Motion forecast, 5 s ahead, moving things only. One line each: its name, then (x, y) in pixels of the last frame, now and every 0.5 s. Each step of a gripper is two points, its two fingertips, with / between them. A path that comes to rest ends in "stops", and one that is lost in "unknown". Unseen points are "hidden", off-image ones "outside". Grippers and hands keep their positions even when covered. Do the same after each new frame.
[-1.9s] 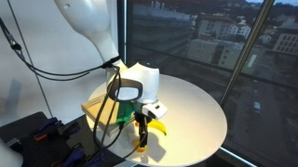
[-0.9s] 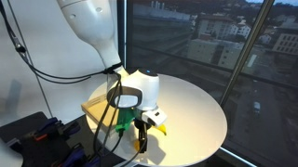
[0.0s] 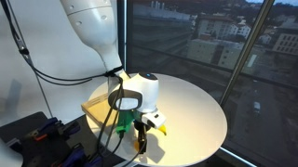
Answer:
yellow lemon: (140, 146) (140, 146) (140, 147) (140, 147) (142, 148) (142, 145) (143, 141) (144, 137) (145, 132) (145, 128) (145, 126)
gripper: (141, 153)/(140, 137) (141, 154)/(140, 138) (140, 153)/(140, 142) (141, 153)/(140, 142) (142, 154)/(141, 142) (144, 152)/(142, 140) (144, 148)/(143, 136) (145, 143)/(143, 132) (147, 139)/(143, 128) (147, 135)/(141, 124) (148, 133)/(142, 123)

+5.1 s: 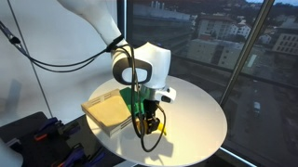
yellow lemon: (145, 126) (145, 125) (143, 121) (140, 117) (137, 113) (132, 109) (129, 107) (127, 107) (125, 107) (125, 106) (124, 105)
gripper: (148, 133)/(142, 123) (149, 133)/(142, 122) (148, 129)/(141, 119) (145, 123)/(139, 114) (141, 118)/(135, 111) (135, 114)/(129, 107) (131, 112)/(125, 105) (129, 111)/(123, 104) stops

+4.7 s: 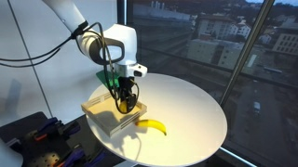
yellow lemon: (125, 106) (123, 104) (122, 101) (118, 98) (114, 93) (112, 90) (112, 88) (112, 91) (113, 93) (113, 96) (113, 99)
gripper: (128, 112)/(123, 105) (127, 110)/(121, 103) (126, 108)/(120, 101) (123, 102)/(117, 96) (118, 96)/(112, 91) (116, 93)/(109, 89) (116, 91)/(110, 87) (117, 92)/(110, 88) (117, 95)/(111, 90) (117, 99)/(111, 94) (117, 102)/(111, 98)

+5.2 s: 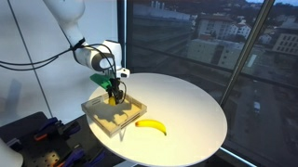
yellow lemon: (113, 101) (113, 101) (113, 102) (112, 104) (112, 107) (114, 111) stops
gripper: (117, 104)/(111, 99) (117, 105)/(111, 100) (117, 105)/(111, 100) (115, 107)/(110, 102) (115, 110)/(109, 105) (116, 112)/(110, 106) (117, 112)/(109, 105) (117, 112)/(109, 105) (116, 109)/(109, 102) (118, 104)/(110, 98) (119, 100)/(111, 93)

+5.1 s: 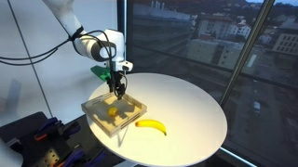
gripper: (119, 100)/(112, 93) (120, 96)/(112, 90) (119, 93)/(112, 86) (118, 92)/(111, 85) (118, 92)/(110, 85) (118, 91)/(111, 84) (122, 87)/(114, 80) (123, 81)/(116, 75) (121, 77)/(114, 70) (115, 74)/(107, 67) (110, 71)/(103, 65)

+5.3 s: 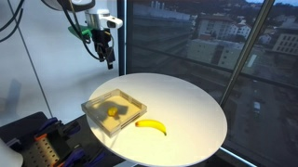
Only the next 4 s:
gripper: (110, 69)/(102, 62) (109, 64)/(100, 57) (107, 59)/(97, 52) (104, 57)/(94, 50) (106, 58)/(95, 52) (109, 58)/(98, 53) (105, 61)/(94, 56) (101, 63)/(91, 57) (101, 63)/(90, 57)

